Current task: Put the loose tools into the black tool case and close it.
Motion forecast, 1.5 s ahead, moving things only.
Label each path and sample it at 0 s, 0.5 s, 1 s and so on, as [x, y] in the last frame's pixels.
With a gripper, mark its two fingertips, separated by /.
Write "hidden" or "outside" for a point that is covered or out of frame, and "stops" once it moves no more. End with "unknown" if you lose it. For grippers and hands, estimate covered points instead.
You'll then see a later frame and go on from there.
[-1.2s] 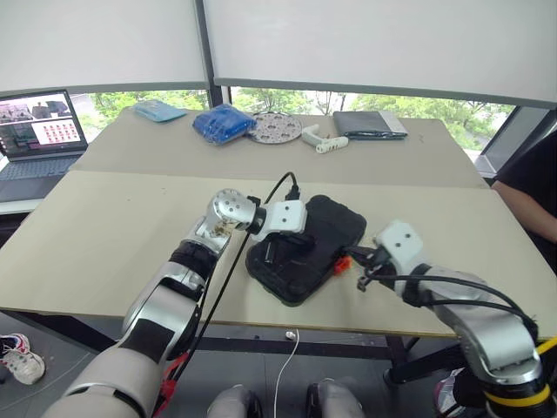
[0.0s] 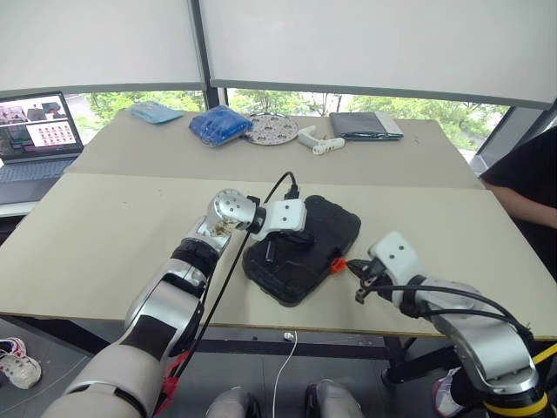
left gripper: [313, 241]/[312, 236] [310, 239]/[308, 234] [307, 239]/[305, 234] [240, 240]/[238, 216]
right gripper: [346, 264]/[348, 261] [336, 265]/[339, 262] [331, 257]/[333, 254] [380, 266]/[399, 246]

